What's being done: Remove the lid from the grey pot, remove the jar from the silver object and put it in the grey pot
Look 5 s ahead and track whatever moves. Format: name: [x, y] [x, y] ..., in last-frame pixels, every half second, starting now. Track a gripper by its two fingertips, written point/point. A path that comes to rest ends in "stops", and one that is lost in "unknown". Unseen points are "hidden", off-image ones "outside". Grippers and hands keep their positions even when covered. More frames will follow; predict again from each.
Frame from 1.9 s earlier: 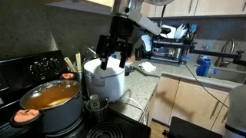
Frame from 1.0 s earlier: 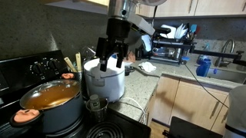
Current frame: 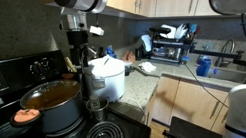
glass pot lid: [51, 94] [51, 94] [51, 94] [51, 94] [51, 94] [51, 94] [51, 94] [51, 94] [49, 92] [46, 88] [44, 81]
gripper: [86, 67]/[81, 73] [72, 66]/[68, 73] [67, 67]/[64, 73] [70, 69]/[67, 74] [69, 78]/[68, 83] [61, 80]/[60, 86] [57, 84]/[57, 89] [57, 84]/[57, 85] [54, 83]/[54, 84] [47, 78]/[47, 79] [46, 70]/[46, 71]

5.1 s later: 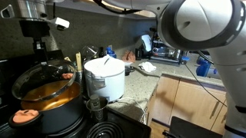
glass pot lid: [44, 80] [32, 83] [23, 102] [20, 113] [21, 118] [26, 128] [43, 135] hidden hidden hidden hidden
gripper: [46, 69]/[46, 70] [34, 69]/[35, 70] [17, 81]/[18, 82] [17, 99]/[19, 99] [10, 104]/[13, 103] [5, 121]/[9, 119] outside outside outside [35, 117]/[47, 116] [44, 98]/[50, 100]

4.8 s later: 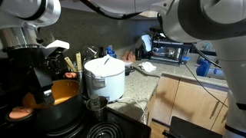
gripper: [41, 104]/[50, 104] [55, 88]/[55, 92] [84, 81]/[82, 86] [96, 92]/[95, 99] [96, 93]/[94, 102] [98, 89]/[95, 99] [101, 91]/[98, 100] [100, 94]/[97, 104] [97, 94]/[94, 104] [95, 96]/[93, 102] [92, 96]/[91, 101]

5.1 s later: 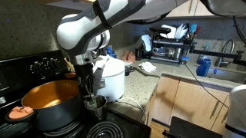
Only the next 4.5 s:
small spice jar: [92, 103] [89, 91] [74, 88] [59, 85] [53, 95] [52, 101] [52, 103] stops
gripper: [92, 95]/[90, 100] [89, 83]/[87, 87] [72, 67]/[70, 70] [56, 72]/[53, 76] [52, 87]/[50, 91] [52, 96]/[50, 101] [52, 94]/[48, 103] [52, 90]/[47, 100] [49, 78]/[43, 86] [54, 66]/[46, 71]

